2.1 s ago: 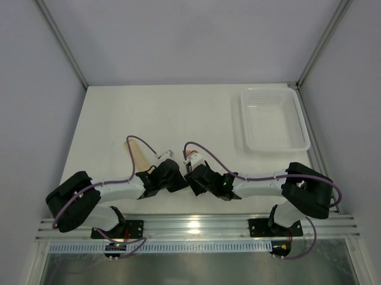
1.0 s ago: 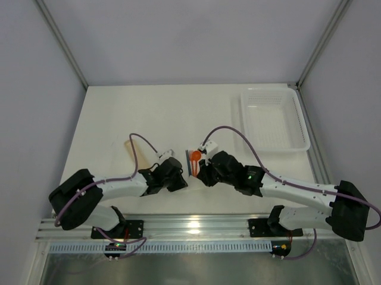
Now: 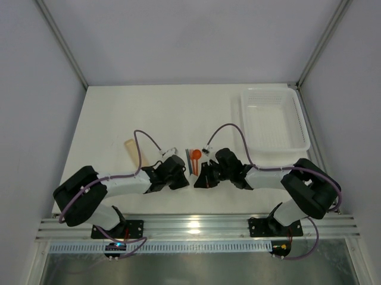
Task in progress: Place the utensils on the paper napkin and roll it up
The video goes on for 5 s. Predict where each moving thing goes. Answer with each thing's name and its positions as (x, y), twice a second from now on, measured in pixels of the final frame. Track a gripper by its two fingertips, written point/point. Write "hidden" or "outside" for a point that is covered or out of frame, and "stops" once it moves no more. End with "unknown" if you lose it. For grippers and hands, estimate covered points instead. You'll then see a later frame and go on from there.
robot's left gripper: (188, 183)/(188, 183) (188, 183)/(188, 183) (188, 183)/(188, 183) (190, 185)/(190, 185) (186, 189)/(186, 189) (185, 186)/(185, 186) (186, 185)/(186, 185) (187, 185)/(187, 185) (187, 185)/(187, 185) (187, 185)/(187, 185) (195, 178)/(195, 178)
robot's right gripper: (195, 185)/(195, 185) (194, 184)/(194, 184) (194, 184)/(194, 184) (194, 184)/(194, 184) (194, 184)/(194, 184) (194, 184)/(194, 184) (194, 184)/(194, 184) (194, 180)/(194, 180) (195, 172)/(195, 172) stops

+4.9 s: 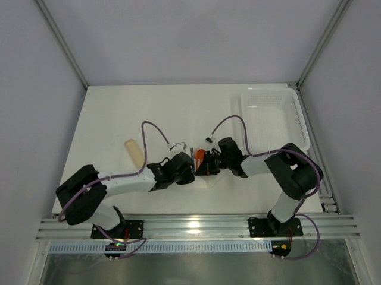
robot's right gripper: (195, 174)/(195, 174) (195, 174)/(195, 174) (197, 174)/(198, 174) (200, 163)/(205, 162) (218, 173)/(226, 174) (221, 173)/(230, 175) (219, 170)/(224, 172) (216, 172)/(222, 174) (215, 171)/(222, 174) (215, 171)/(224, 174) (219, 177)/(227, 182)

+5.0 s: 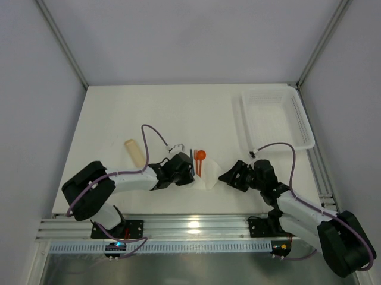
robot's right gripper: (219, 178)/(227, 182) (214, 177)/(220, 182) (213, 174)/(216, 178) (210, 170)/(212, 172) (205, 173)/(206, 174) (201, 174)/(202, 174) (201, 177)/(203, 177) (199, 178)/(203, 179) (198, 180)/(203, 180) (196, 178)/(202, 178) (195, 179)/(200, 179)

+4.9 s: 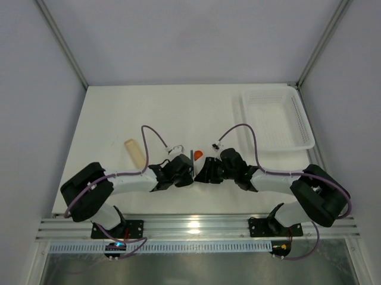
robot's left gripper: (193, 180)/(193, 180) (192, 181)/(192, 181) (192, 181)/(192, 181) (188, 182)/(188, 182) (181, 181)/(181, 181) (187, 177)/(187, 177) (184, 171)/(184, 171) (186, 170)/(186, 170) (188, 172)/(188, 172) (184, 178)/(184, 178) (186, 177)/(186, 177)

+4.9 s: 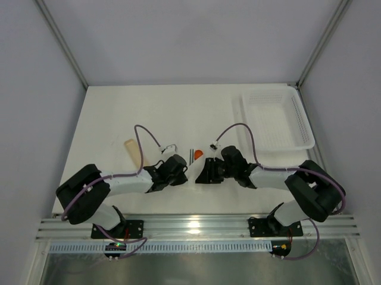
robot's right gripper: (196, 181)/(200, 181) (199, 189)/(199, 189) (196, 192)/(196, 192) (196, 190)/(196, 190) (195, 184)/(195, 184) (195, 180)/(195, 180) (195, 180)/(195, 180) (193, 177)/(193, 177) (192, 172)/(192, 172) (191, 165)/(191, 165) (191, 160)/(191, 160)

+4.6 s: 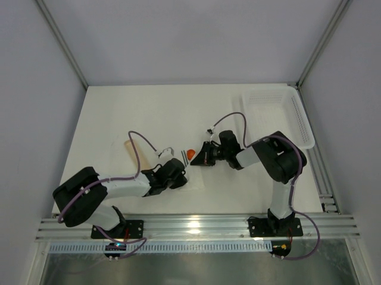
robot's right gripper: (191, 163)/(191, 163) (191, 160)/(191, 160) (193, 162)/(193, 162) (192, 179)/(192, 179) (190, 180)/(190, 180) (187, 170)/(187, 170) (183, 152)/(183, 152) (182, 159)/(182, 159) (185, 161)/(185, 161) stops

